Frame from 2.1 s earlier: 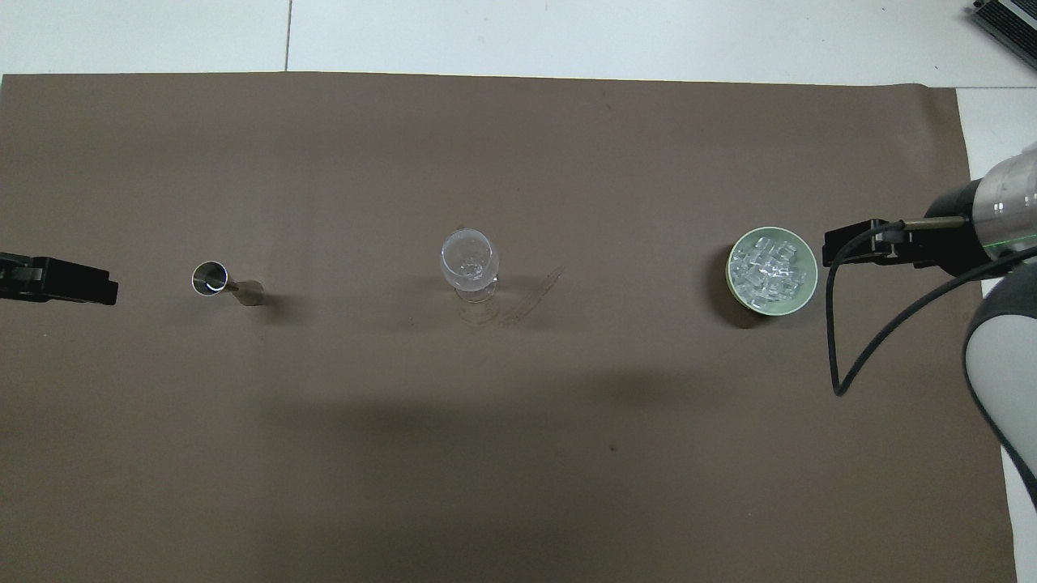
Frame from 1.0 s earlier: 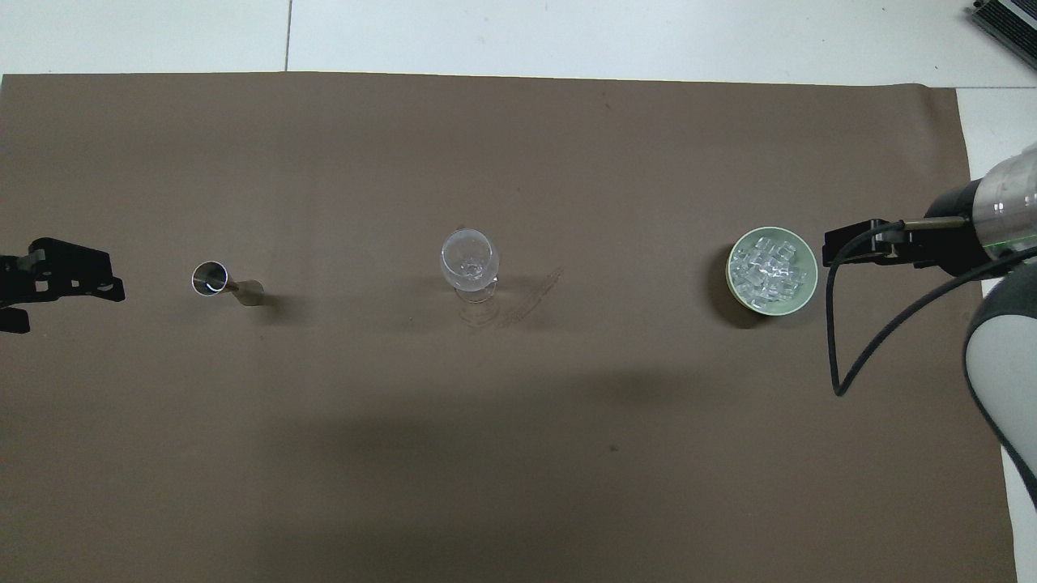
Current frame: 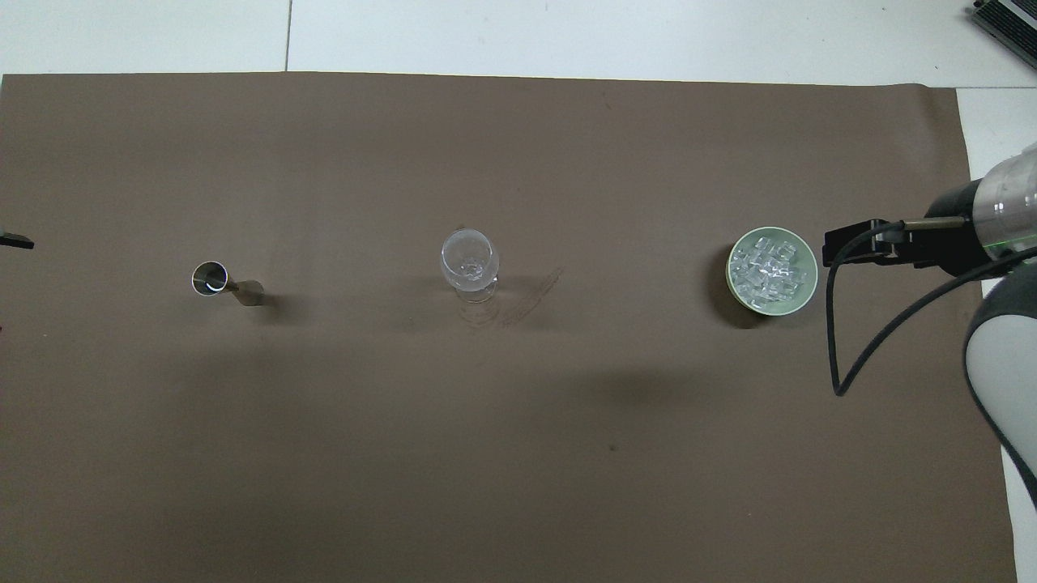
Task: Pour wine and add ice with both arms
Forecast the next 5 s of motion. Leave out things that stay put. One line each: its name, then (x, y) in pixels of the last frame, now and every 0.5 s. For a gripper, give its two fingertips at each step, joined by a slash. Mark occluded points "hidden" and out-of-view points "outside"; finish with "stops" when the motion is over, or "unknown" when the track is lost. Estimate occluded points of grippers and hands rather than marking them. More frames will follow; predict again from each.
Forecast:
robot's left gripper: (61, 230)/(44, 306) (78, 230)/(77, 298) (84, 222)/(85, 291) (118, 226)/(118, 293) (165, 228)/(166, 291) (187, 237)/(187, 297) (207, 243)/(210, 300) (230, 240)/(234, 295) (244, 246)/(247, 302) (240, 251)/(242, 307) (251, 262)/(252, 310)

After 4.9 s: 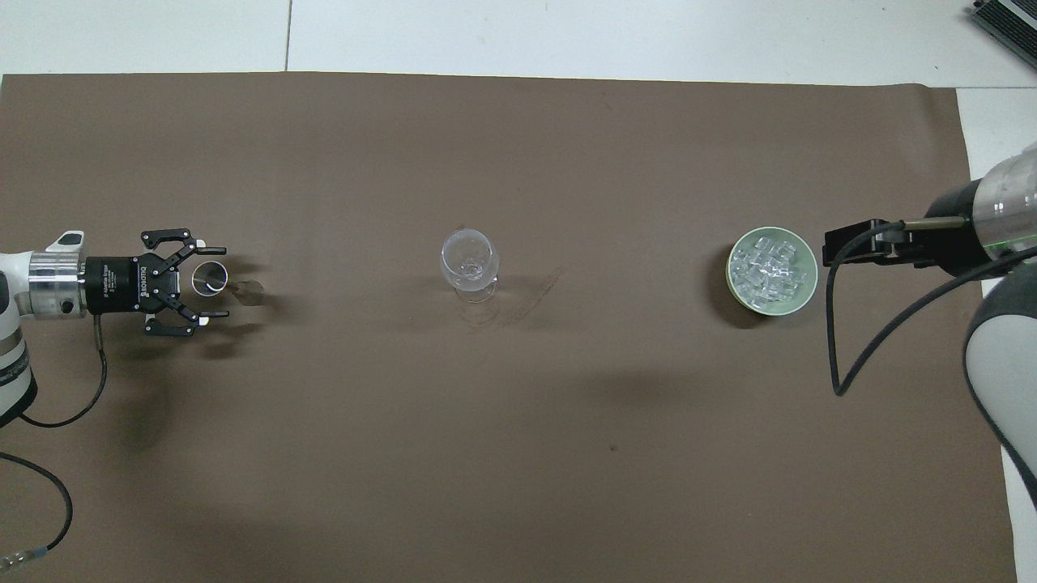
steel jigger: (227, 283) (227, 283) (228, 286) (226, 280) (235, 261) (263, 245) (326, 242) (395, 242) (422, 246) (424, 239) (432, 244)
robot's left gripper: (249, 259)/(250, 310) (256, 272)/(257, 302) (260, 280)/(260, 293) (254, 278)/(255, 290) (263, 245)/(264, 259) (314, 235)/(314, 250) (363, 246)/(363, 260) (401, 238)/(402, 252) (428, 248)/(430, 263) (415, 238)/(418, 253) (425, 242)/(427, 257)

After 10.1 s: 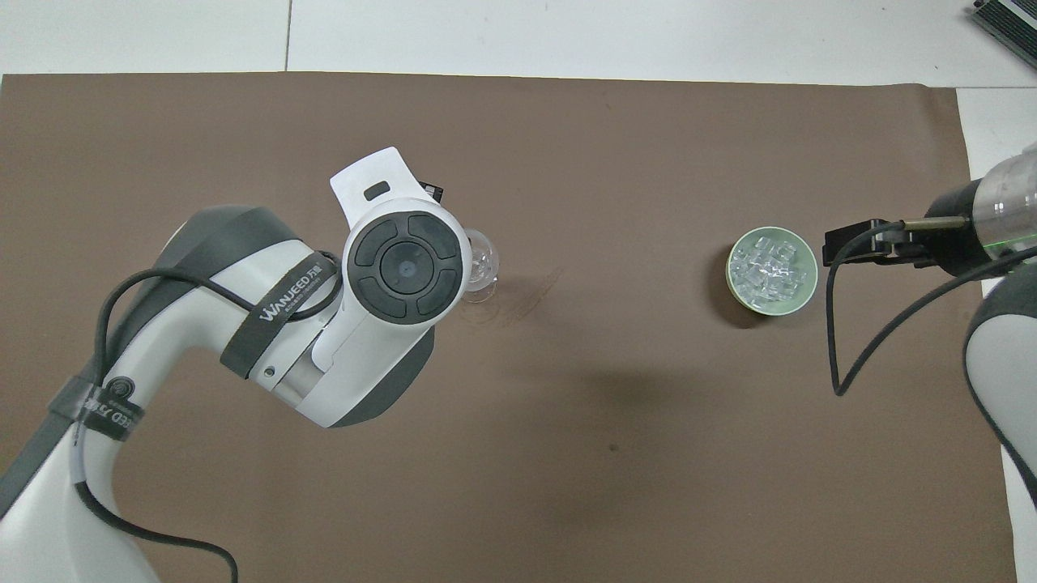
steel jigger: hidden hidden hidden hidden hidden hidden hidden hidden (444, 241) (357, 215) (271, 215)
robot's left gripper: (427, 231)/(422, 245) (422, 226)/(418, 241) (419, 222)/(414, 236) (418, 208)/(413, 223) (428, 212)/(422, 227) (430, 214)/(424, 229) (428, 221)/(423, 236) (448, 239)/(444, 255) (418, 230)/(417, 246) (346, 213)/(346, 229) (280, 215)/(279, 230)
robot's right gripper: (917, 256)/(830, 255) (917, 256)/(830, 255) (917, 256)/(830, 255) (917, 256)/(830, 255) (917, 256)/(830, 255) (926, 260)/(839, 257) (970, 259)/(882, 250) (977, 252)/(890, 243) (975, 242)/(888, 233) (924, 239)/(842, 235) (848, 242)/(778, 240)

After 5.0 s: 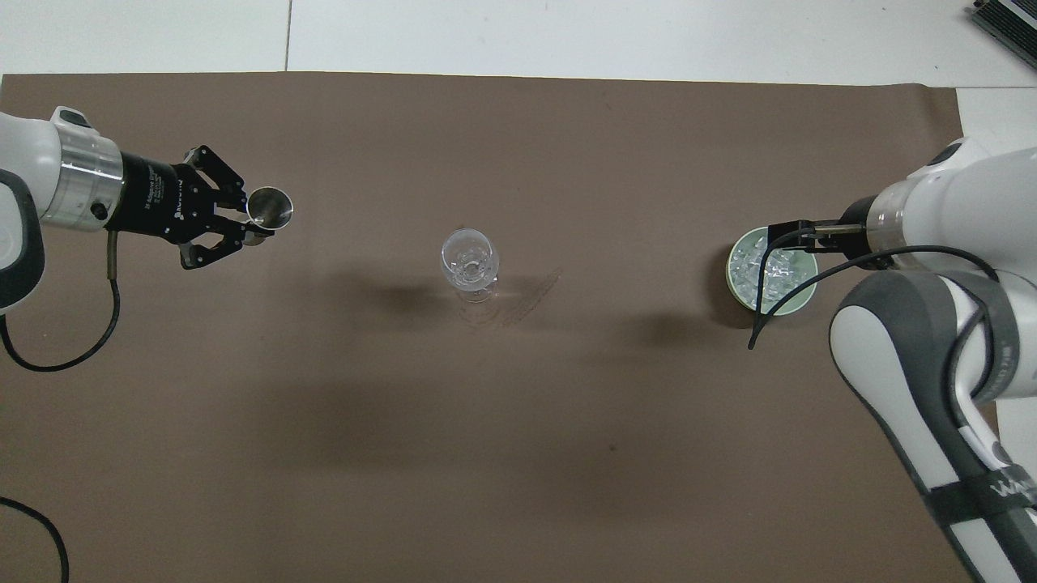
steel jigger: (264, 215) (244, 238) (227, 272) (225, 291) stops
robot's left gripper: (277, 216)/(276, 232) (260, 250)/(259, 264) (252, 273)/(252, 287) (254, 286)/(255, 299) (255, 288)/(256, 301) (250, 275)/(254, 321) (218, 275)/(217, 333) (152, 257)/(131, 315) (137, 226)/(88, 269) (177, 232)/(109, 250) (164, 277)/(84, 281)
robot's right gripper: (845, 245)/(776, 243) (834, 264)/(772, 260) (818, 262)/(764, 259) (806, 265)/(756, 262) (801, 270)/(756, 267) (795, 267)/(761, 265) (795, 263)/(761, 262) (797, 264)/(764, 262) (792, 264)/(768, 263) (790, 261)/(771, 260) (815, 241)/(794, 240)

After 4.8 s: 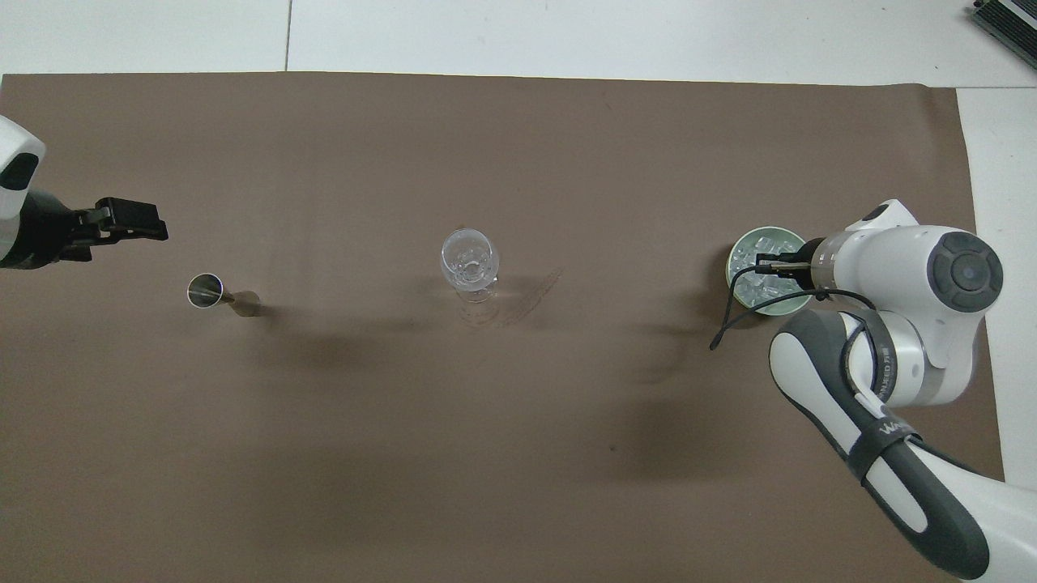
robot's left gripper: (176, 252)/(103, 262) (155, 288)/(70, 287) (140, 290)/(55, 290) (135, 302)/(49, 302) (128, 303)/(41, 304) stops
robot's right gripper: (796, 248)/(777, 247) (846, 234)/(822, 233) (878, 232)/(850, 230) (757, 253)/(728, 250) (669, 256)/(640, 252) (526, 231)/(500, 226) (486, 220)/(462, 215) (484, 233)/(461, 228) (488, 245)/(464, 240) (502, 249)/(447, 237) (548, 221)/(477, 204)

